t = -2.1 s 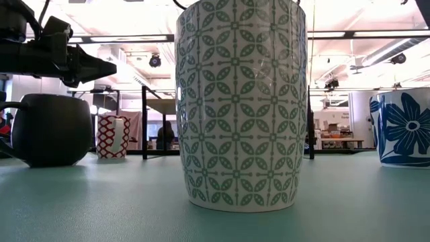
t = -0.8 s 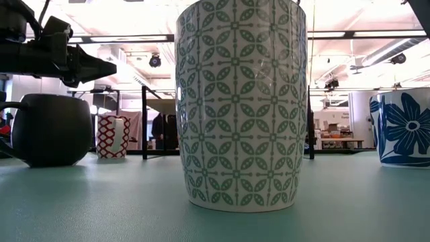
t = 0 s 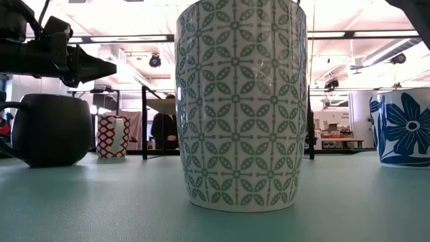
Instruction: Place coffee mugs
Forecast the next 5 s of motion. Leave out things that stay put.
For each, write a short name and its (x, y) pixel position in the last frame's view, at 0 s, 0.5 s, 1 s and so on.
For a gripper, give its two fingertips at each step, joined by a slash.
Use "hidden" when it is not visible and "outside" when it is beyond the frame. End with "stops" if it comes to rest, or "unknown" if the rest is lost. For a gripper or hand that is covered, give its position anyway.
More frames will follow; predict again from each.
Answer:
robot's right gripper: (243, 72)/(243, 72) (248, 75)/(248, 75) (245, 83)/(246, 83) (243, 78)/(246, 79) (240, 59)/(243, 61) (237, 57)/(240, 59) (234, 68)/(236, 69) (233, 64)/(235, 65) (236, 68)/(238, 68) (238, 73)/(239, 73) (240, 76)/(240, 76)

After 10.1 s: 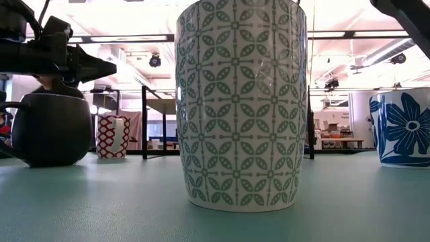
robot's left gripper: (116, 71)/(116, 69) (116, 71)/(116, 69) (116, 70)/(116, 67) (112, 39)/(111, 33) (119, 58)/(121, 53) (113, 80)/(116, 80) (116, 103)/(120, 103) (115, 106)/(119, 107) (85, 111)/(90, 109) (66, 99)/(70, 97) (51, 108)/(55, 107)
robot's right gripper: (250, 65)/(251, 66) (262, 26)/(262, 28) (269, 16)/(269, 18) (282, 42)/(283, 44) (305, 46)/(306, 48) (297, 58)/(298, 60) (295, 65)/(296, 66) (300, 68)/(300, 69) (302, 70)/(302, 71) (304, 75)/(304, 77) (305, 80)/(306, 81)

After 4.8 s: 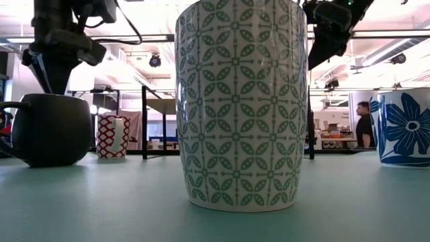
black rounded mug: (50, 130) (57, 127) (82, 124) (118, 122) (138, 131) (146, 132) (152, 133) (157, 133) (162, 133) stops
robot's left gripper: (55, 104)/(59, 103) (57, 115)/(60, 114) (86, 113)/(86, 113) (138, 110)/(137, 110) (155, 117)/(155, 117) (164, 120)/(164, 120) (174, 111)/(171, 112) (150, 106)/(150, 106) (144, 111)/(145, 111) (147, 108)/(150, 107) (154, 113)/(158, 113)
robot's right gripper: (305, 80)/(306, 81) (305, 80)/(306, 81) (304, 79)/(305, 80) (304, 79)/(304, 80) (304, 79)/(304, 80) (304, 79)/(304, 80) (303, 79)/(304, 80) (303, 79)/(304, 80) (304, 80)/(304, 80) (306, 81)/(306, 82) (311, 90)/(311, 91)

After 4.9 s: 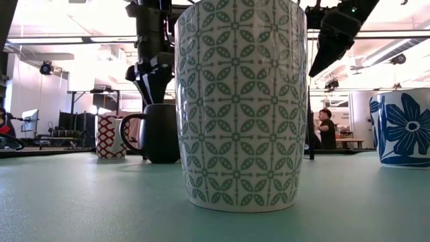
black rounded mug: (162, 133) (160, 131) (161, 127) (163, 125) (165, 130) (166, 132) (166, 132) (163, 128) (170, 104) (178, 84) (181, 74)
robot's left gripper: (154, 113)/(158, 113) (149, 123)/(151, 124) (162, 122)/(162, 122) (164, 119)/(164, 119) (160, 131)/(160, 131) (165, 117)/(165, 116) (160, 118)/(162, 118) (163, 119)/(163, 119) (172, 95)/(172, 95) (180, 75)/(180, 75) (183, 67)/(183, 67)

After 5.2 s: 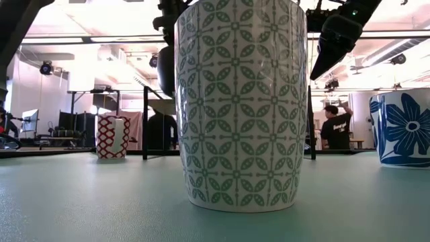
black rounded mug: (181, 73) (180, 76) (179, 80) (178, 83) stops
robot's left gripper: (184, 65)/(183, 65) (183, 66)/(182, 66) (179, 70)/(179, 70) (180, 82)/(179, 82) (183, 76)/(182, 77) (183, 64)/(182, 64) (182, 62)/(181, 62) (177, 75)/(175, 75) (177, 78)/(177, 78) (175, 80)/(175, 80) (174, 80)/(173, 80)

